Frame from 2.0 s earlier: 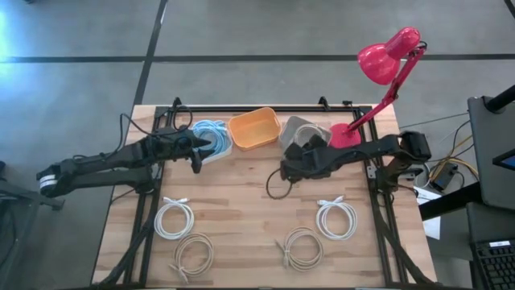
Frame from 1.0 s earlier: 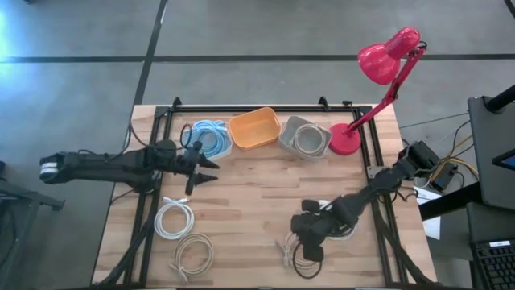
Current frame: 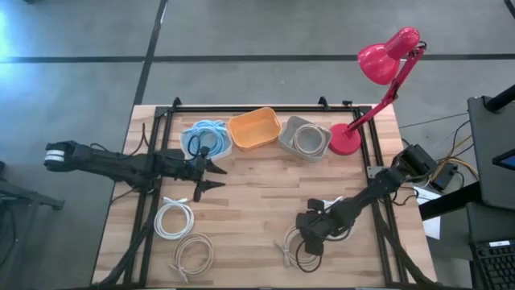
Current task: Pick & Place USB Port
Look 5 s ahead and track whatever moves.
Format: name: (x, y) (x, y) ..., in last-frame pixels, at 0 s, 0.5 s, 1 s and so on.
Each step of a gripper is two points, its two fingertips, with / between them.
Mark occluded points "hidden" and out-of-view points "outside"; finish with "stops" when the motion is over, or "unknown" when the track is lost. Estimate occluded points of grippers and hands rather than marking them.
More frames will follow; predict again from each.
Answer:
coiled beige cable: (301, 246) (295, 243) (299, 207) (304, 171) (309, 135) (307, 138) (307, 138) (302, 135) (307, 138) stops
robot's left gripper: (226, 173)/(225, 183) (227, 172)/(226, 183) (227, 172)/(226, 183) (227, 174)/(226, 184) (227, 174)/(226, 184) (227, 174)/(226, 184) (227, 174)/(226, 184) (227, 181)/(224, 192) (226, 184)/(223, 195) (226, 184)/(224, 195) (224, 194)/(221, 203)
robot's right gripper: (303, 234)/(304, 226) (298, 227)/(298, 227) (302, 187)/(302, 187) (311, 147)/(312, 147) (326, 133)/(326, 133) (319, 135)/(321, 134) (310, 133)/(316, 130) (304, 130)/(312, 126) (313, 139)/(322, 136) (305, 139)/(313, 134) (288, 150)/(295, 142)

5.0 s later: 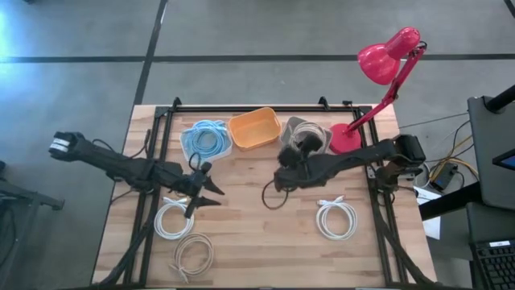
coiled beige cable: (193, 255) (193, 255) (193, 255) (195, 255) (201, 251) (223, 228) (234, 218) (238, 203) (239, 184) (243, 182) (247, 177)
robot's left gripper: (224, 194)/(221, 203) (216, 220)/(213, 229) (202, 241)/(198, 250) (205, 235)/(201, 247) (211, 233)/(211, 234) (229, 208)/(229, 209) (236, 198)/(236, 199) (236, 187)/(236, 187) (234, 170)/(234, 170) stops
robot's right gripper: (288, 150)/(295, 142) (285, 171)/(290, 162) (269, 189)/(273, 181) (246, 195)/(249, 188) (239, 184)/(242, 178) (239, 185)/(242, 179) (240, 188)/(243, 182) (251, 192)/(254, 186) (259, 187)/(262, 182) (251, 182)/(254, 177) (252, 178)/(252, 177)

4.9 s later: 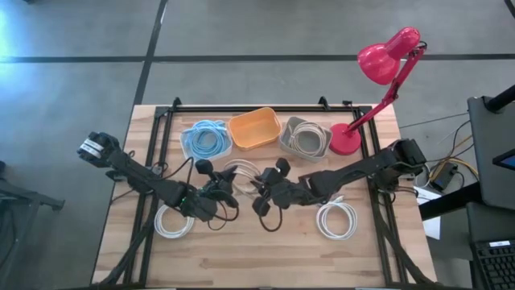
coiled beige cable: (244, 180) (260, 168) (279, 154) (303, 134) stops
robot's left gripper: (237, 169)/(237, 169) (238, 169)/(241, 174) (236, 166)/(241, 174) (237, 168)/(242, 177) (237, 168)/(242, 177) (237, 168)/(242, 177) (237, 168)/(242, 176) (237, 168)/(242, 176) (237, 168)/(242, 177) (229, 189)/(230, 199) (180, 197)/(180, 206)
robot's right gripper: (251, 179)/(253, 176) (256, 177)/(256, 177) (288, 156)/(288, 156) (311, 135)/(311, 135) (304, 133)/(304, 133) (312, 136)/(312, 136) (312, 136)/(316, 134) (310, 130)/(318, 125) (302, 127)/(310, 121) (295, 156)/(301, 150) (294, 169)/(299, 163)

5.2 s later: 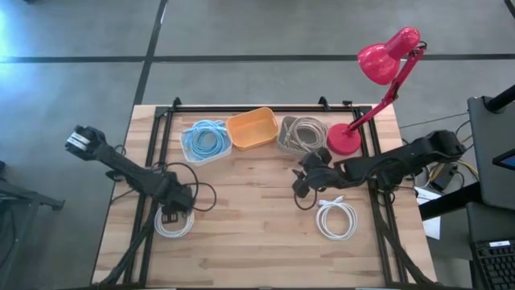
coiled white cable: (174, 218) (197, 203) (220, 187) (246, 160) (249, 133) (249, 127) stops
robot's left gripper: (172, 199)/(173, 207) (174, 202)/(175, 205) (212, 182)/(213, 186) (239, 144)/(242, 147) (237, 114)/(240, 117) (237, 116)/(240, 119) (237, 114)/(241, 118) (235, 113)/(239, 118) (252, 133)/(253, 137) (251, 145)/(252, 149) (249, 147)/(250, 152)
robot's right gripper: (293, 170)/(298, 164) (291, 173)/(296, 166) (291, 172)/(296, 166) (291, 172)/(295, 166) (290, 172)/(295, 166) (290, 172)/(295, 167) (287, 177)/(292, 171) (287, 180)/(291, 174) (297, 183)/(301, 176) (325, 208)/(331, 202) (347, 212)/(354, 207)

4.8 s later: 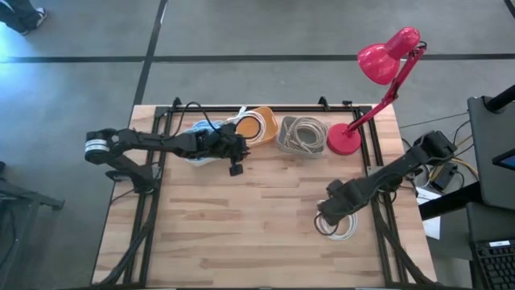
coiled white cable: (336, 219) (337, 218) (330, 218) (305, 200) (274, 174) (260, 147) (251, 128) (249, 125) (249, 126) (250, 126) (255, 123)
robot's left gripper: (249, 148)/(250, 152) (251, 146)/(252, 151) (251, 146)/(252, 151) (252, 146)/(253, 150) (244, 135)/(245, 140) (237, 143)/(238, 147) stops
robot's right gripper: (341, 211)/(347, 207) (345, 213)/(351, 209) (344, 213)/(346, 211) (314, 201)/(314, 200) (285, 165)/(285, 165) (266, 121)/(266, 121) (262, 119)/(263, 119) (256, 111)/(256, 111) (256, 115)/(256, 115) (256, 115)/(257, 115) (257, 115)/(259, 111)

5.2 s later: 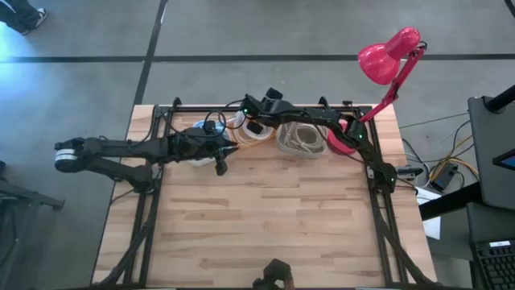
robot's left gripper: (237, 143)/(238, 147) (236, 143)/(238, 147) (223, 141)/(225, 145) (214, 145)/(215, 148) (213, 146)/(214, 150) (211, 149)/(212, 152) (207, 147)/(208, 150) (199, 149)/(200, 152) (203, 156)/(204, 159) stops
robot's right gripper: (260, 111)/(263, 106) (262, 110)/(265, 104) (285, 129)/(287, 125) (299, 167)/(298, 164) (319, 170)/(319, 167) (327, 171)/(327, 169) (327, 177)/(326, 174) stops

